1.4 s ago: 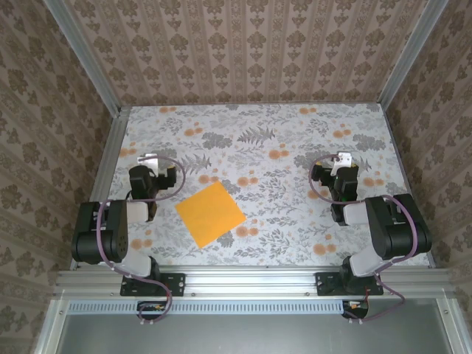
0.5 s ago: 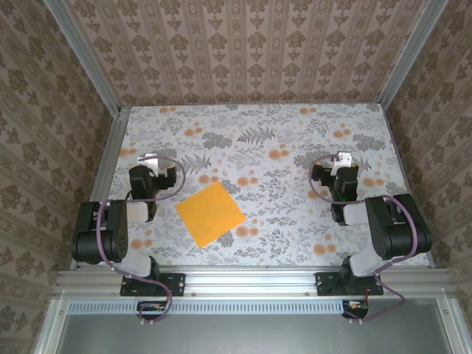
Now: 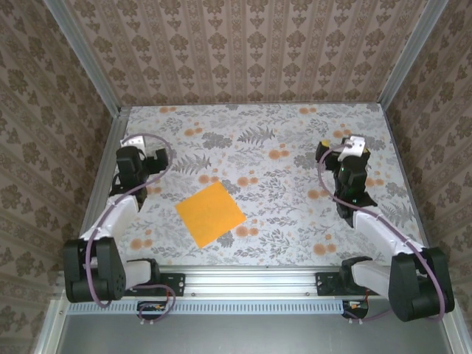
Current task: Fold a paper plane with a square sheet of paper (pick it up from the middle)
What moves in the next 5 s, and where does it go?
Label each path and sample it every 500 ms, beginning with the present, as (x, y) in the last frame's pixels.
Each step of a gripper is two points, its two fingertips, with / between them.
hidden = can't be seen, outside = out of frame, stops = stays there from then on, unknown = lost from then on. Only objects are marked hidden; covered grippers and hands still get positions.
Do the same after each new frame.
orange paper sheet: (210, 214) (210, 214) (210, 214) (221, 206) (240, 192) (249, 187) (255, 186) (257, 185) (256, 185) (250, 183) (239, 181)
robot's left gripper: (132, 155)/(159, 151) (135, 163)/(160, 154) (133, 174)/(158, 163) (133, 175)/(158, 164) (134, 175)/(159, 165) (134, 175)/(159, 165) (135, 176)/(160, 165) (136, 176)/(160, 166) (136, 177)/(160, 166) (136, 177)/(160, 166) (149, 179)/(173, 170)
robot's right gripper: (326, 142)/(354, 147) (272, 153)/(300, 153) (218, 196)/(239, 181) (217, 209)/(235, 192) (242, 190)/(262, 177) (262, 182)/(284, 171) (246, 181)/(270, 175) (244, 187)/(267, 181) (244, 188)/(267, 183) (245, 187)/(265, 183) (239, 185)/(250, 184)

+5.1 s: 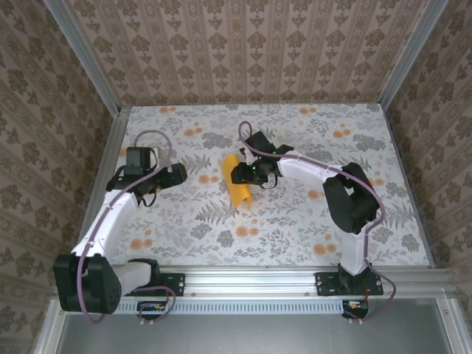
orange paper sheet: (237, 180) (241, 183) (246, 185) (251, 188) stops
robot's left gripper: (157, 180)/(181, 173) (203, 181)/(222, 177) (228, 178)/(235, 176) (237, 180)/(241, 179) (235, 178)/(239, 176) (226, 176)/(231, 174) (228, 178)/(232, 176) (230, 180)/(234, 177) stops
robot's right gripper: (234, 181)/(244, 181) (243, 177)/(251, 180) (249, 183)/(255, 185) (251, 189)/(257, 190) stops

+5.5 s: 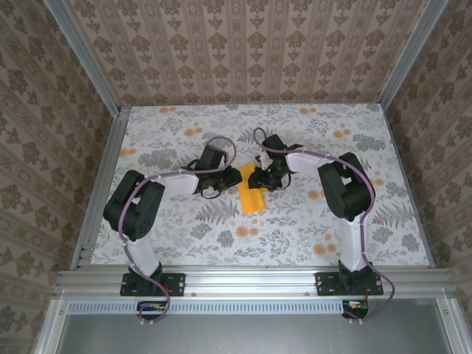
robot's right gripper: (251, 189)/(259, 191) (251, 190)/(259, 191) (251, 190)/(259, 191) (251, 189)/(259, 191) (259, 185)/(269, 187) (252, 184)/(255, 185) (253, 191)/(256, 191) (257, 192)/(260, 193) (259, 198)/(261, 199) (263, 206)/(265, 207) (261, 205)/(264, 206)

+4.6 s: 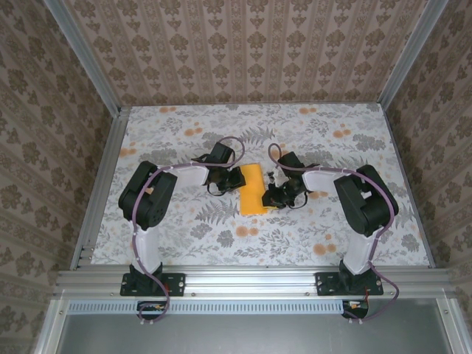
orange paper sheet: (252, 190) (253, 190) (253, 190) (253, 191) (254, 191) (254, 191) (254, 192) (254, 192) (253, 195) (249, 201) (246, 204)
robot's left gripper: (241, 186)/(243, 185) (241, 186)/(243, 185) (242, 186)/(243, 186) (242, 186)/(243, 186) (242, 187)/(244, 187) (242, 188)/(243, 188) (242, 188)/(243, 188) (242, 188)/(243, 188) (242, 189)/(243, 188) (236, 198)/(237, 197) (239, 190)/(241, 189)
robot's right gripper: (263, 206)/(265, 207) (260, 206)/(263, 206) (263, 213)/(266, 213) (251, 183)/(253, 184) (258, 182)/(260, 183) (257, 173)/(259, 174) (257, 172)/(259, 173) (257, 169)/(259, 170) (261, 170)/(265, 171) (253, 194)/(255, 195) (252, 198)/(254, 199)

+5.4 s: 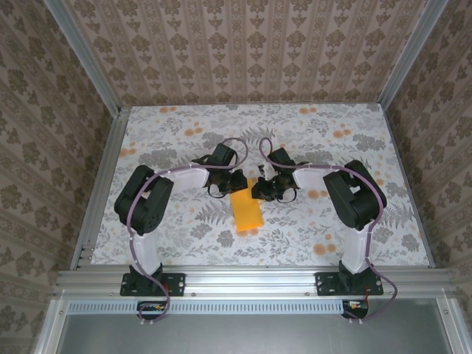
robot's right gripper: (251, 198)/(253, 199) (252, 200)/(254, 200) (255, 208)/(257, 209) (250, 212)/(253, 212) (255, 222)/(257, 222) (257, 224)/(259, 225) (251, 213)/(253, 214) (251, 214)/(253, 214) (254, 219)/(256, 220) (253, 203)/(255, 203) (250, 198)/(252, 199)

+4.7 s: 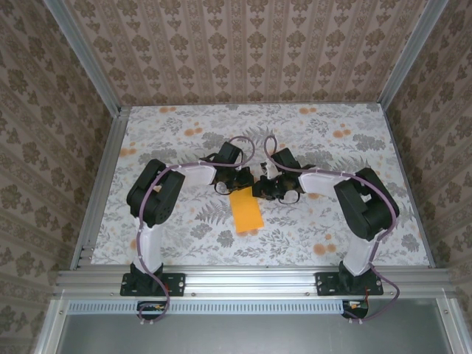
robot's left gripper: (251, 185)/(252, 185) (251, 185)/(252, 185) (251, 185)/(252, 184) (241, 175)/(251, 171) (194, 199)/(211, 190) (181, 210)/(203, 198) (196, 219)/(218, 209) (217, 219)/(236, 207) (225, 223)/(243, 211) (228, 221)/(245, 210) (229, 213)/(243, 204)
robot's right gripper: (251, 195)/(253, 196) (250, 199)/(252, 200) (261, 225)/(263, 225) (258, 215)/(263, 216) (251, 226)/(258, 226) (234, 209)/(245, 209) (234, 189)/(246, 189) (237, 187)/(248, 188) stops

